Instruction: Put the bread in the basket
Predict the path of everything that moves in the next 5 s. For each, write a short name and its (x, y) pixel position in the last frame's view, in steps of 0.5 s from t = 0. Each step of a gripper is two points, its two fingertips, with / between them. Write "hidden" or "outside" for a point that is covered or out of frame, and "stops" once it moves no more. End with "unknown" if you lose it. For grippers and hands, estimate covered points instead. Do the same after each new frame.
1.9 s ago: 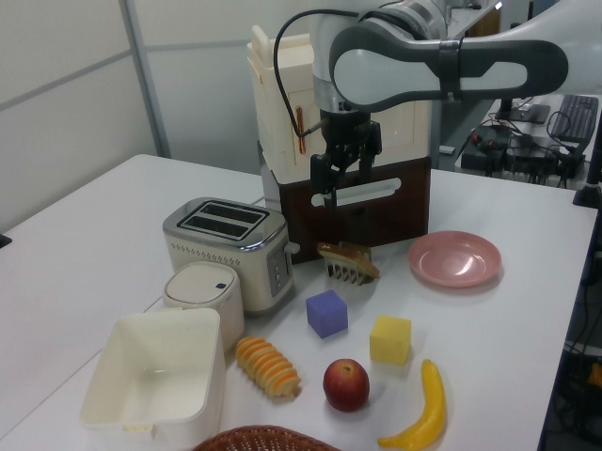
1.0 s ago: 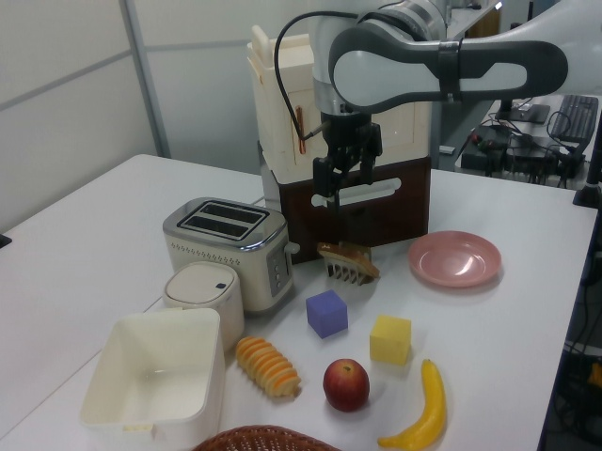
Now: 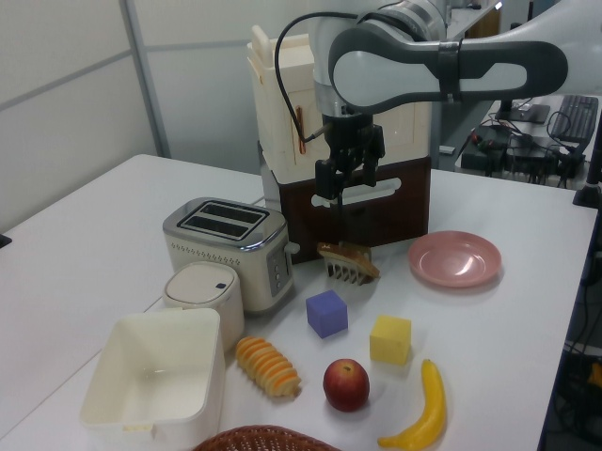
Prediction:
gripper: (369, 186)/(338, 212) (369, 186)/(338, 212) (353, 208)/(323, 233) (334, 245)/(299, 268) (315, 279)/(278, 301) (307, 310)/(272, 337) (300, 324)/(266, 352) (295, 335)/(261, 363) (287, 352)/(253, 382) (289, 349)/(257, 380) (290, 356)/(267, 380)

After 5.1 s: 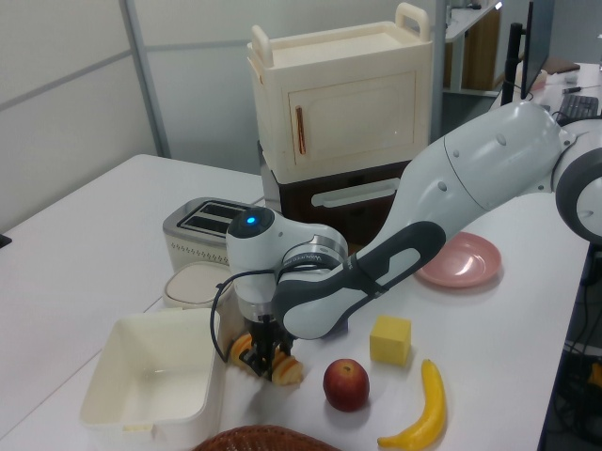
striped bread roll: (266, 361) (263, 351) (281, 301) (283, 304) (281, 336) (291, 424) (304, 448) hidden hidden hidden hidden
gripper: (286, 359)/(268, 377) (278, 358)/(273, 362) (305, 299)/(300, 303) (300, 293)/(295, 298) (302, 318)/(298, 325) (309, 417)/(306, 425) outside outside (331, 449)/outside (312, 385)/(292, 444) (349, 219)/(314, 250)

